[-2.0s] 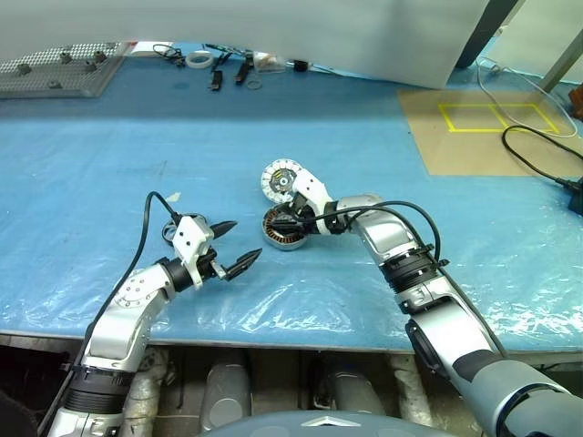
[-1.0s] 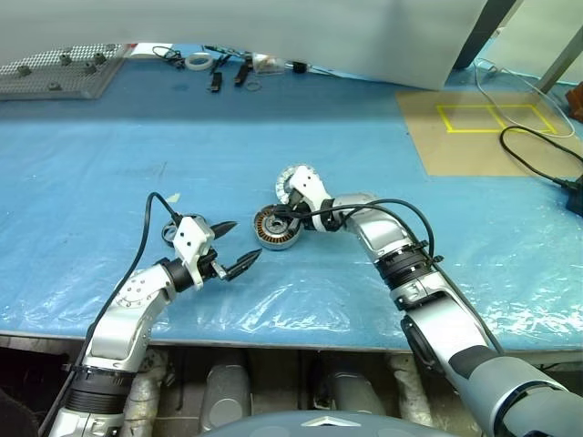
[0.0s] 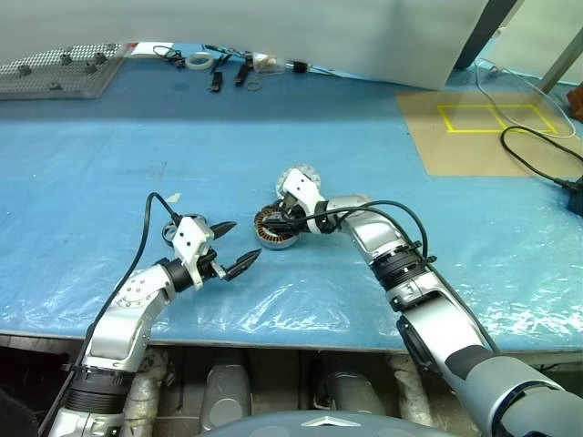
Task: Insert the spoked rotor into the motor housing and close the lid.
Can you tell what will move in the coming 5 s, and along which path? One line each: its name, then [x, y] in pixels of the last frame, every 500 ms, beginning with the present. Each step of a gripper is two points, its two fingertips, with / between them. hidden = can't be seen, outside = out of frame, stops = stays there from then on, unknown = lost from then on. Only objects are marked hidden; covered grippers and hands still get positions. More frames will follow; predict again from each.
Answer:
right gripper: [266, 210]/[262, 223] [260, 211]/[259, 218] [259, 211]/[258, 217] [269, 214]/[267, 221] [275, 217]/[272, 224] [274, 218]/[272, 225] [275, 218]/[272, 226] [275, 218]/[272, 227] [277, 213]/[272, 229] [269, 203]/[263, 218] [270, 210]/[267, 219]

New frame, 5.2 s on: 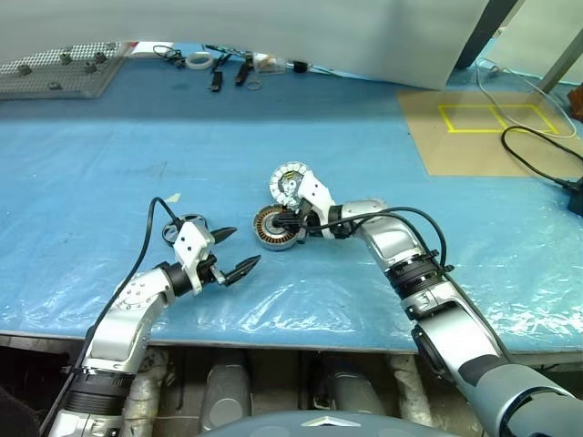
left gripper: [237, 229]/[261, 256] [237, 229]/[261, 256] [239, 227]/[262, 253] [202, 203]/[228, 232] [179, 199]/[206, 226] [155, 196]/[185, 221] [168, 194]/[180, 210] [181, 181]/[183, 201] [198, 203]/[189, 222] [198, 209]/[189, 227] [198, 213]/[189, 230]
right gripper: [274, 218]/[272, 223] [273, 218]/[271, 223] [264, 195]/[263, 198] [276, 205]/[275, 208] [280, 211]/[279, 215] [284, 218]/[283, 222] [284, 220]/[283, 223] [283, 223]/[283, 226] [287, 232]/[287, 235] [296, 236]/[296, 239] [306, 239]/[306, 242]

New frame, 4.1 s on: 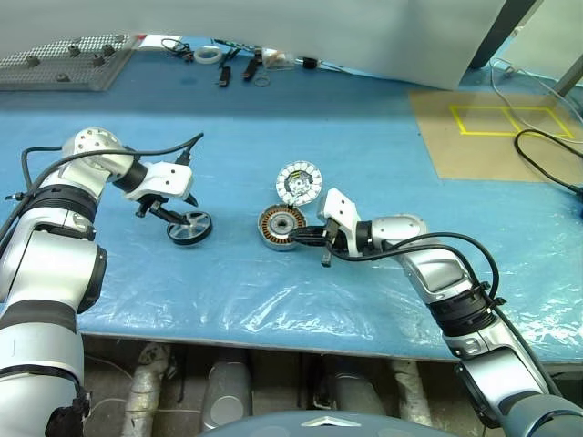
black spoked rotor: [189, 228] [191, 227] [192, 226] [192, 227] [193, 226] [194, 226] [206, 217] [217, 208] [246, 200] [274, 197] [282, 208]
left gripper: [198, 206]/[189, 224] [198, 210]/[189, 228] [198, 214]/[189, 231] [198, 216]/[189, 232] [198, 217]/[190, 233] [198, 218]/[191, 234] [208, 208]/[203, 224] [218, 199]/[214, 214] [246, 190]/[241, 207] [274, 187]/[267, 204] [281, 197]/[276, 215]
right gripper: [289, 234]/[289, 237] [298, 237]/[298, 240] [308, 240]/[308, 243] [316, 242]/[316, 245] [317, 243]/[317, 245] [318, 244]/[318, 247] [319, 241]/[319, 244] [320, 239]/[320, 242] stops

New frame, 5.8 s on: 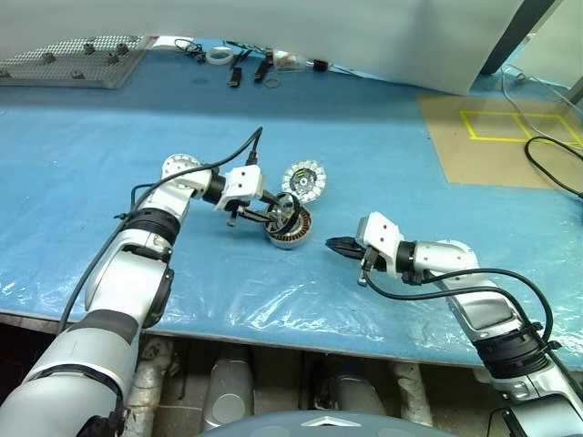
black spoked rotor: [282, 214] [280, 218] [290, 222] [292, 223] [292, 223] [291, 223] [291, 223] [289, 222] stops
round silver motor lid: [304, 181] [291, 176] [301, 179] [303, 180] [302, 180] [301, 180] [300, 180] [297, 180] stops
left gripper: [281, 203]/[275, 220] [277, 206]/[272, 223] [284, 197]/[278, 223] [277, 182]/[275, 211] [284, 186]/[287, 211] [294, 201]/[296, 215] [302, 216]/[303, 219] [302, 216]/[302, 219] [293, 218]/[294, 222] [272, 220]/[272, 223] [251, 221]/[251, 224]
right gripper: [326, 241]/[326, 244] [326, 240]/[326, 243] [326, 240]/[326, 243] [325, 239]/[325, 242] [324, 229]/[324, 232] [324, 225]/[324, 228] [323, 223]/[323, 226] [324, 224]/[324, 227] [323, 224]/[323, 227] [314, 218]/[315, 228] [305, 212]/[306, 229]

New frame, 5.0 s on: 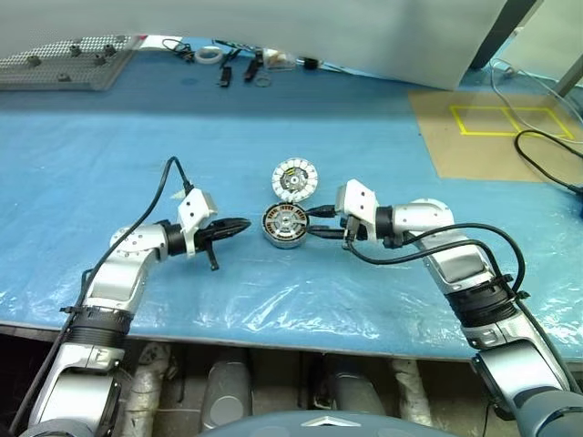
black spoked rotor: [286, 221] [283, 222] [282, 222] [278, 221] [282, 230] [282, 240] [282, 243] [284, 243] [287, 243] stops
round motor housing: [286, 225] [283, 225] [282, 225] [279, 224] [282, 233] [282, 244] [282, 247] [284, 247] [287, 247] stops
round silver motor lid: [294, 179] [292, 179] [291, 179] [270, 179] [266, 188] [274, 197] [278, 198] [280, 198] [283, 198] stops
left gripper: [251, 221]/[251, 224] [245, 224]/[246, 227] [249, 228]/[250, 231] [253, 229]/[253, 231] [255, 226]/[256, 229] [255, 226]/[256, 229] [252, 227]/[253, 229] [249, 215]/[250, 218] [246, 200]/[247, 203] [245, 188]/[246, 191] [244, 172]/[253, 182]
right gripper: [305, 212]/[306, 229] [281, 226]/[285, 258] [277, 235]/[285, 266] [284, 234]/[287, 250] [293, 242]/[294, 251] [289, 252]/[291, 262] [282, 258]/[286, 274] [295, 244]/[297, 258] [312, 226]/[313, 235] [325, 212]/[324, 216] [322, 218]/[321, 222]

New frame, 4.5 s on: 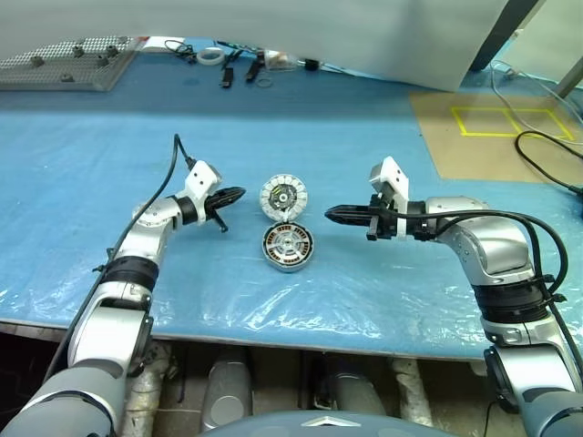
round silver motor lid: [284, 198] [286, 198] [288, 198] [289, 198] [291, 198] [291, 198] [296, 198] [302, 199] [307, 221] [309, 240] [309, 243]
left gripper: [245, 188]/[246, 191] [244, 172]/[253, 182] [243, 156]/[261, 172] [247, 162]/[267, 173] [261, 175]/[276, 182] [270, 184]/[274, 188] [281, 181]/[284, 185] [297, 177]/[299, 180] [320, 203]/[321, 207] [321, 235]/[321, 239] [315, 243]/[315, 247]
right gripper: [325, 212]/[324, 216] [322, 218]/[321, 222] [319, 224]/[318, 227] [324, 234]/[324, 237] [331, 239]/[331, 242] [337, 242]/[336, 246] [343, 248]/[343, 251] [349, 253]/[348, 255] [349, 257]/[349, 259] [346, 258]/[346, 260] [342, 255]/[341, 258]

